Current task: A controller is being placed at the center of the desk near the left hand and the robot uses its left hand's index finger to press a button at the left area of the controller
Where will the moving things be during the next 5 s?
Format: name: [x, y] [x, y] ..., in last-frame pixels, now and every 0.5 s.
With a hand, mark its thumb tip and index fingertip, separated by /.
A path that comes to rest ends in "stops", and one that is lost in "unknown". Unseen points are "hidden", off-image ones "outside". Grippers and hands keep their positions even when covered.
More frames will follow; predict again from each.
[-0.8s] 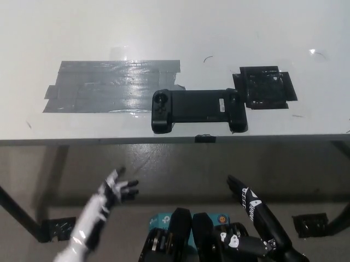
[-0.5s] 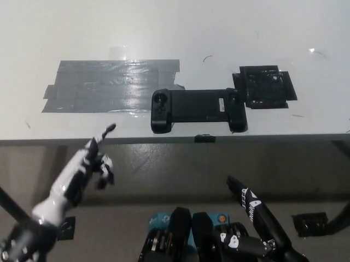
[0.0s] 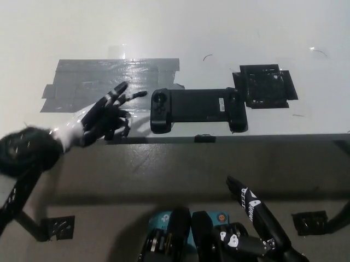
left hand: [126, 83]/[146, 93] [151, 89]/[158, 110] [147, 82]/[156, 109] [146, 78]/[153, 104] [156, 82]/[155, 108] [161, 83]/[157, 109] [161, 72]/[161, 100] [162, 69]/[162, 97] [162, 75]/[159, 99] [163, 79]/[158, 103] [166, 72]/[161, 98]
right hand: [213, 231]/[228, 177] [212, 226]/[227, 171] [212, 221]/[226, 168] [211, 218]/[224, 165] [210, 214]/[223, 161] [209, 210]/[222, 159] [208, 209]/[222, 158] [208, 210]/[221, 158] [207, 208]/[220, 156] [207, 205]/[219, 153] [206, 203]/[218, 151]

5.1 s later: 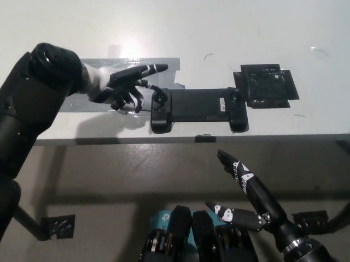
left hand: [167, 67]/[164, 94] [168, 65]/[163, 90] [172, 82]/[167, 105] [171, 80]/[166, 104] [168, 75]/[165, 100] [166, 77]/[163, 102] [168, 86]/[162, 110] [166, 86]/[162, 110] [158, 87]/[162, 111] [153, 109]/[166, 119] [179, 187]/[189, 145]
right hand: [206, 203]/[218, 151] [205, 201]/[218, 148] [205, 202]/[217, 148] [203, 201]/[215, 147] [204, 199]/[215, 144] [204, 197]/[215, 141] [204, 196]/[215, 141] [204, 196]/[215, 141] [204, 196]/[214, 142] [205, 198]/[214, 146] [205, 202]/[214, 152]

